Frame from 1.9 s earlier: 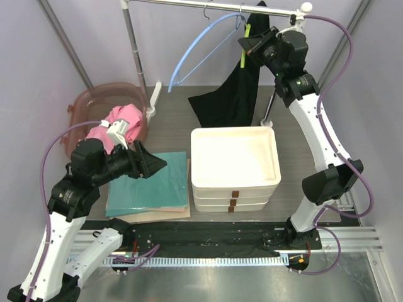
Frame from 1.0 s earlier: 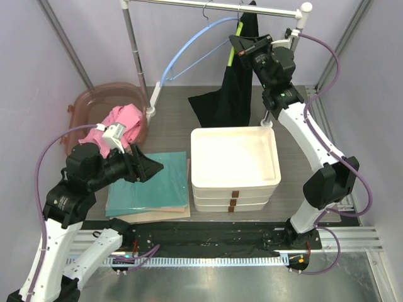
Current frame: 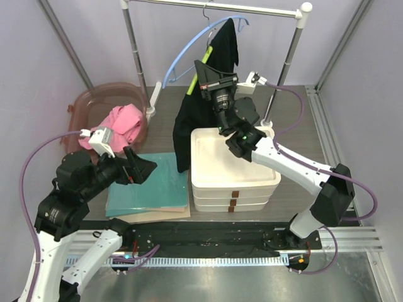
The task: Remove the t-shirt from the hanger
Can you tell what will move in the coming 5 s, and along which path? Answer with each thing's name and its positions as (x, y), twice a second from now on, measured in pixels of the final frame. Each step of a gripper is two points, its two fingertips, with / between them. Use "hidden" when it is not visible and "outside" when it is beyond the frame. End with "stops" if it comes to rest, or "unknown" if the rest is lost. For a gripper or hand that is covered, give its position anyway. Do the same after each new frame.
black t-shirt: (204, 98) (197, 106) (197, 109) (197, 117) (230, 105) (225, 102) (212, 105) (200, 112) (190, 116) (190, 119) (193, 122)
green hanger: (207, 60) (198, 65) (203, 67) (209, 75) (245, 66) (241, 64) (228, 64) (223, 65) (213, 69) (213, 73) (215, 78)
blue hanger: (201, 47) (201, 48) (202, 47) (204, 49) (208, 51) (208, 52) (208, 50) stops
robot's left gripper: (137, 161)/(157, 162) (152, 132)/(172, 134) (171, 132)/(172, 132) (163, 132)/(165, 132) (144, 134)/(144, 134) (162, 125)/(178, 128) (179, 127)/(182, 128) (161, 131)/(161, 131) (137, 131)/(137, 131) (139, 134)/(139, 134) (156, 133)/(156, 133)
robot's right gripper: (198, 62)/(198, 62) (188, 67)/(188, 68) (192, 66)/(192, 67) (197, 75)/(197, 76) (255, 55)/(254, 56) (236, 58)/(235, 58) (225, 56)/(225, 57) (222, 57)/(222, 58) (221, 54)/(220, 55) (229, 56)/(228, 57) (227, 58)/(226, 59)

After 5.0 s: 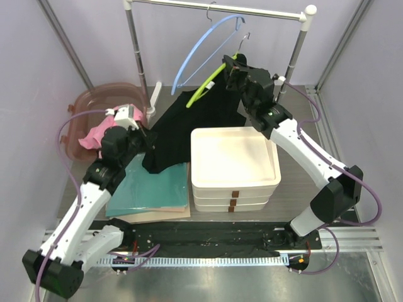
black t-shirt: (193, 122) (193, 123) (198, 122) (195, 121) (192, 120) (191, 120) (186, 121) (185, 122) (183, 121) (180, 124) (176, 127)
green hanger: (215, 77) (211, 99) (214, 110) (208, 113) (203, 117) (204, 120) (206, 127) (216, 132) (223, 115) (226, 73) (226, 57)
blue hanger: (205, 49) (206, 52) (210, 53) (205, 53) (199, 53) (195, 53) (195, 51) (196, 49) (199, 49) (196, 49) (199, 51)
robot's left gripper: (156, 132)/(156, 132) (168, 116)/(168, 116) (174, 107)/(174, 107) (184, 102)/(184, 102) (188, 104)/(195, 105) (189, 103)/(197, 103) (186, 97)/(186, 97) (175, 93)/(176, 93) (166, 90)/(166, 90) (154, 105)/(154, 105) (145, 112)/(145, 111)
robot's right gripper: (227, 58)/(226, 59) (213, 78)/(213, 79) (216, 84)/(216, 85) (200, 92)/(200, 92) (197, 93)/(196, 94) (194, 96)/(194, 97) (198, 106)/(198, 107) (211, 114)/(210, 115) (221, 101)/(221, 102) (221, 58)/(221, 59) (225, 38)/(226, 39)

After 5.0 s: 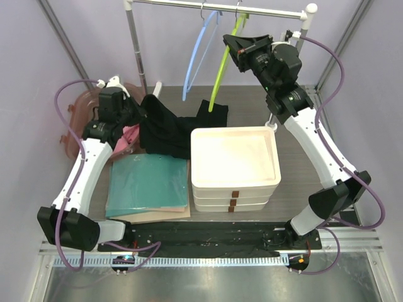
black t-shirt: (176, 127) (168, 128) (158, 125) (137, 114) (120, 101) (107, 87) (76, 83) (72, 82) (101, 99) (106, 121) (115, 125)
green hanger: (226, 57) (226, 55) (229, 58) (232, 59) (235, 59) (239, 59) (241, 56) (244, 54) (244, 55) (242, 56) (241, 59)
robot's left gripper: (145, 112)/(145, 112) (138, 111)/(139, 111) (127, 100)/(127, 100) (104, 80)/(104, 80) (75, 45)/(75, 45) outside outside outside (86, 52)/(86, 52) (74, 112)/(74, 112) (124, 124)/(124, 123)
robot's right gripper: (226, 38)/(226, 39) (226, 36)/(226, 37) (228, 41)/(228, 42) (224, 42)/(227, 57) (242, 53)/(254, 70) (245, 89)/(261, 100) (238, 110)/(255, 119) (239, 113)/(255, 122) (242, 118)/(258, 126) (244, 121)/(259, 128) (247, 123)/(262, 131)

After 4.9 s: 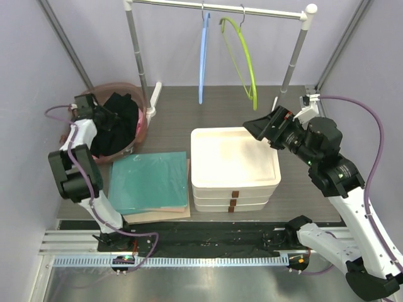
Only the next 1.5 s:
robot's left gripper: (120, 120)/(120, 120) (117, 129)/(122, 119) (103, 131)/(114, 113) (168, 144)/(185, 138)
robot's right gripper: (246, 123)/(261, 130) (245, 124)/(262, 132) (245, 125)/(261, 133) (275, 137)/(295, 146)

